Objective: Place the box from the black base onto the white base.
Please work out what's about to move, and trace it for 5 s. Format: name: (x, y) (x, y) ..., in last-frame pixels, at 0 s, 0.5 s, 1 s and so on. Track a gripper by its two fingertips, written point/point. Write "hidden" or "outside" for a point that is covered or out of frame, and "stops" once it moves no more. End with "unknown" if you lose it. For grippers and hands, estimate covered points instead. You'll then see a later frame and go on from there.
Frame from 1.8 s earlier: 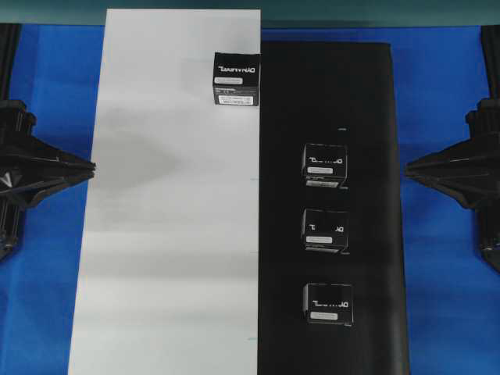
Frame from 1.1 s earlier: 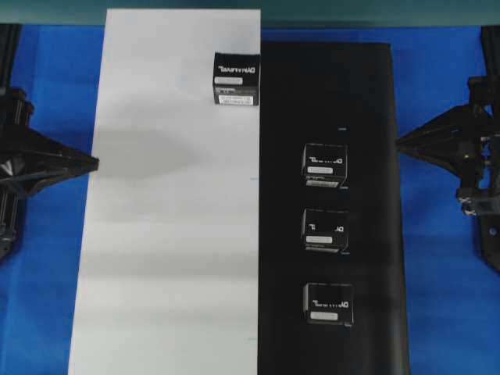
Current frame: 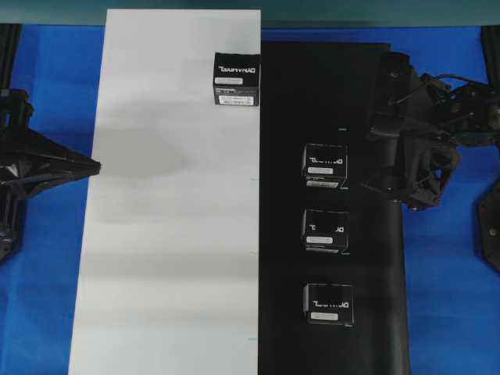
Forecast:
black Dynamixel box: (325, 165) (325, 165) (325, 164) (323, 163) (323, 163) (326, 155) (321, 147) (285, 139) (249, 145) (234, 154) (234, 155)
robot's right gripper: (363, 188)/(369, 133) (347, 189)/(353, 137) (338, 190)/(344, 140) (315, 195)/(318, 145) (315, 199)/(319, 149) (324, 189)/(326, 160) (320, 167)/(322, 135) (281, 166)/(282, 131) (244, 176)/(244, 141) (235, 181)/(234, 147) (234, 182)/(233, 148)

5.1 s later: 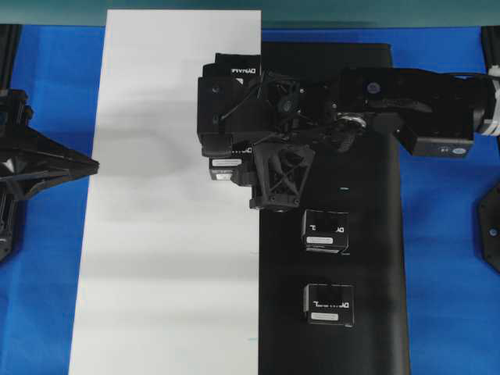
robot's left gripper: (93, 169)/(93, 169) (93, 169)/(93, 169) (93, 171)/(93, 171) (94, 173)/(94, 173) (94, 174)/(94, 174) (94, 175)/(94, 175) (97, 182)/(97, 182) (98, 183)/(98, 183) (97, 186)/(97, 187) stops
robot's right gripper: (234, 182)/(233, 148) (237, 196)/(235, 137) (246, 189)/(247, 130) (287, 181)/(289, 118) (309, 180)/(310, 115) (334, 178)/(336, 112) (361, 192)/(360, 125) (372, 199)/(370, 132) (372, 201)/(369, 134) (370, 203)/(367, 136) (363, 199)/(361, 131)

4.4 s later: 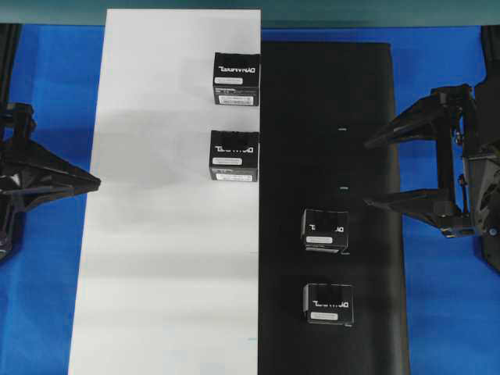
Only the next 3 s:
robot's left gripper: (96, 187)/(96, 187) (95, 186)/(95, 186) (88, 189)/(88, 189) (80, 192)/(80, 192) (73, 189)/(73, 189) stops
robot's right gripper: (372, 205)/(369, 139) (363, 198)/(361, 130) (371, 205)/(369, 139) (374, 210)/(371, 146) (379, 217)/(375, 153) (386, 224)/(380, 159) (397, 225)/(390, 160)

